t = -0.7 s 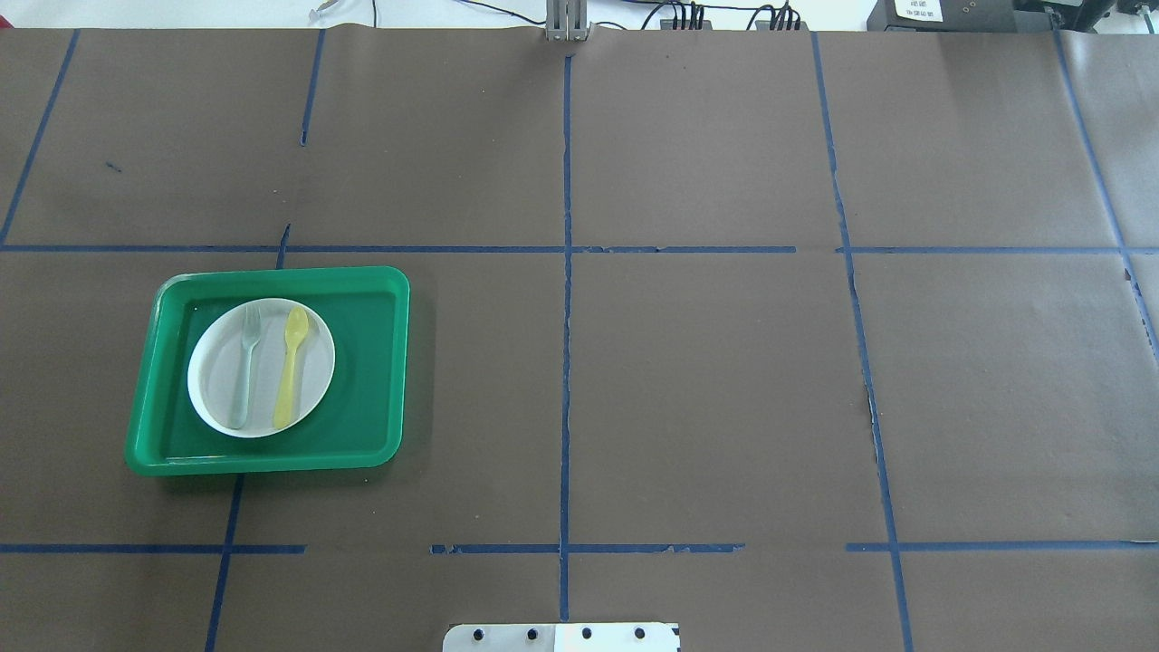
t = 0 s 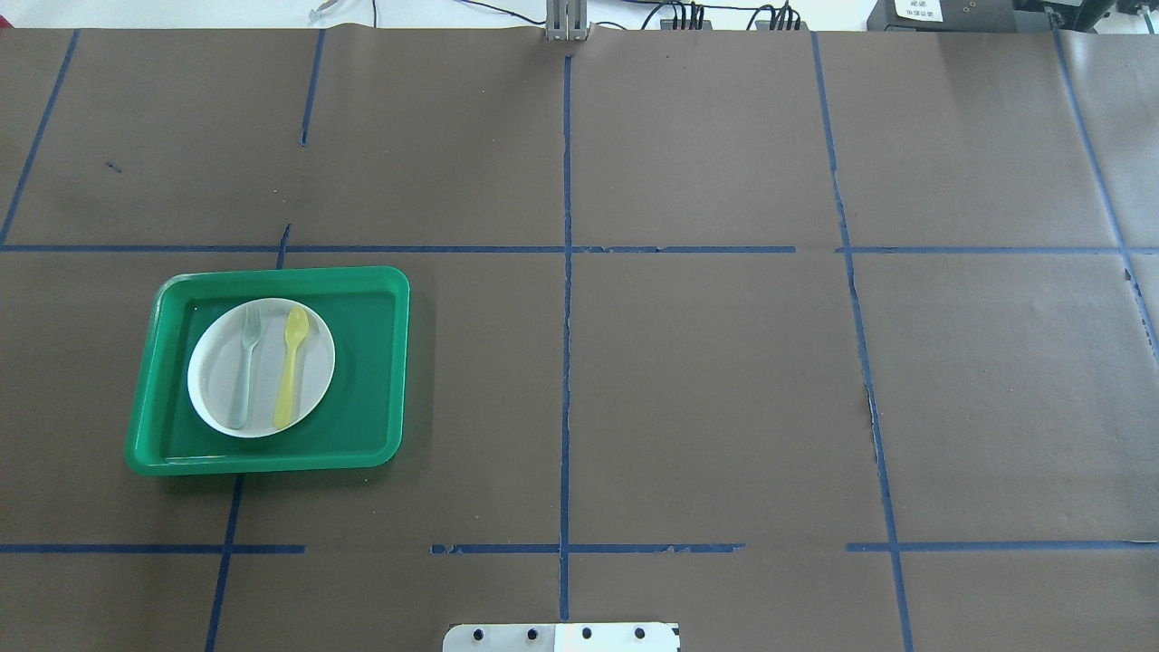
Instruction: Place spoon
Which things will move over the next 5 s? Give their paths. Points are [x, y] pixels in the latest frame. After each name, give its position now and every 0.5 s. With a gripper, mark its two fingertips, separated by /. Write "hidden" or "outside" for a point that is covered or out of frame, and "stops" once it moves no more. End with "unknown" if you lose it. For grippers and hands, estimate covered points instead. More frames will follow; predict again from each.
robot's left gripper: outside outside outside [87, 253]/[162, 259] [253, 312]/[320, 312] [282, 330]/[316, 330] [273, 357]/[306, 358] [274, 367]/[306, 368] [282, 371]/[301, 371] stops

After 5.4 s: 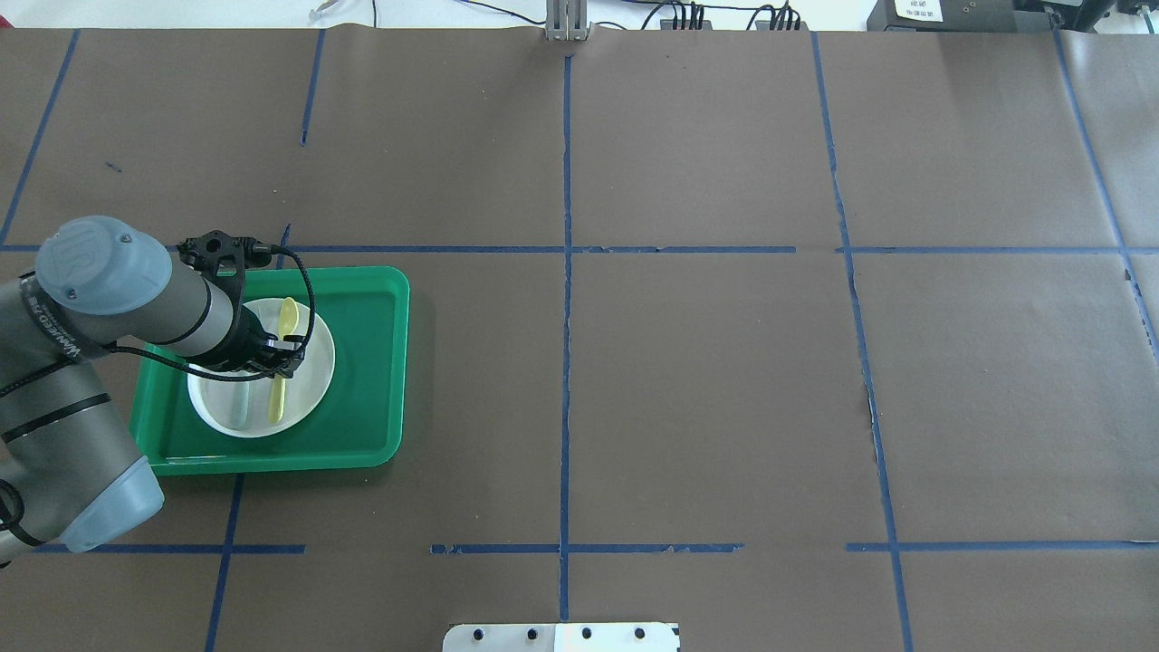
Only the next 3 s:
yellow plastic spoon: [282, 359] [323, 351] [353, 360] [362, 366] stops
robot's left gripper: [278, 370]/[291, 370] [328, 363]/[341, 361] [340, 373]/[366, 369] [271, 322]/[343, 317] outside/[77, 229] outside outside

